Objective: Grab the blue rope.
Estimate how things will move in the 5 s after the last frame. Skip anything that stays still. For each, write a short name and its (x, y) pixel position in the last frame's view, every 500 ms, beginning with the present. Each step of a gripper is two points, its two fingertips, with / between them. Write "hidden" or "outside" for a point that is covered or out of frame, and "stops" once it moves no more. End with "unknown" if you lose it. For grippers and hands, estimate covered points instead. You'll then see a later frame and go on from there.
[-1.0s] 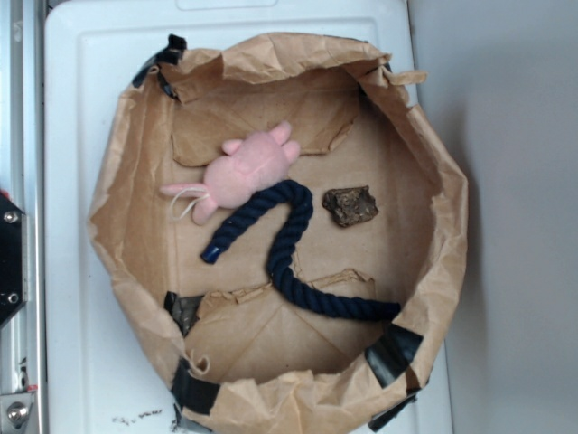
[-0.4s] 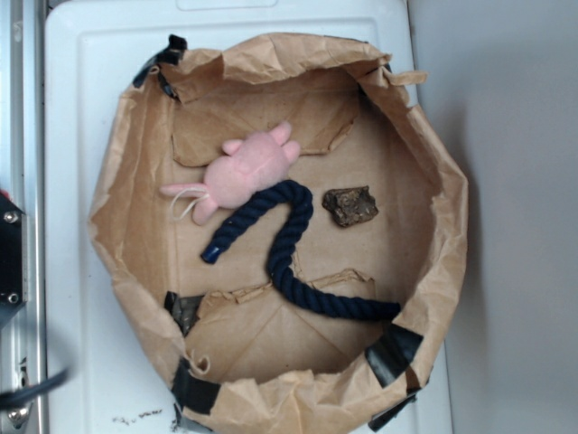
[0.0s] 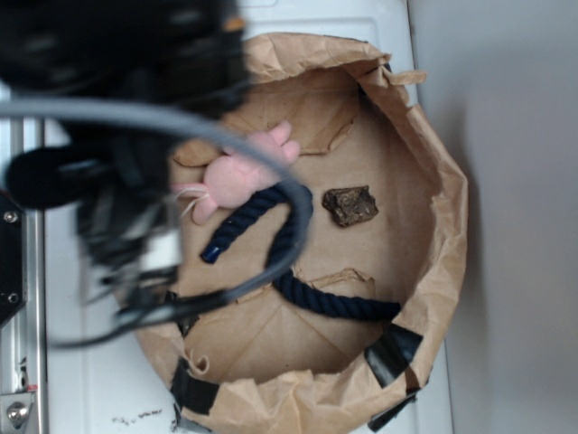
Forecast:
black robot gripper: (149, 113)/(224, 116) (154, 124)/(229, 128) (158, 136)/(235, 140) (173, 177)/(248, 180) (165, 213)/(238, 218) (170, 204)/(244, 217) (205, 177)/(280, 198) (225, 150)/(303, 168) (246, 122)/(325, 137) (269, 184)/(342, 201) (278, 241)/(344, 256)

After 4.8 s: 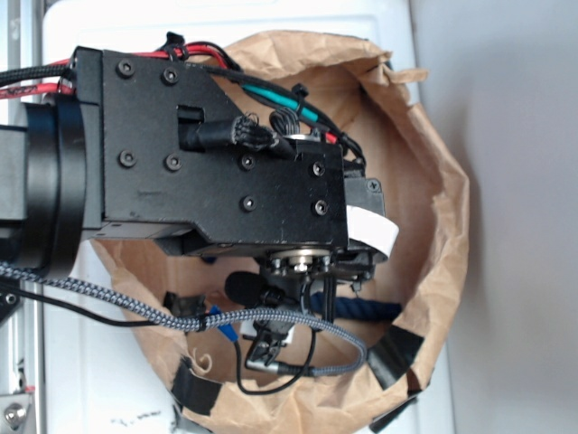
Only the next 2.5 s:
black robot gripper: (275, 233)/(343, 249) (281, 252)/(346, 267) (287, 271)/(349, 286) (292, 292)/(352, 307) (309, 298)/(364, 309) (313, 281)/(370, 288)

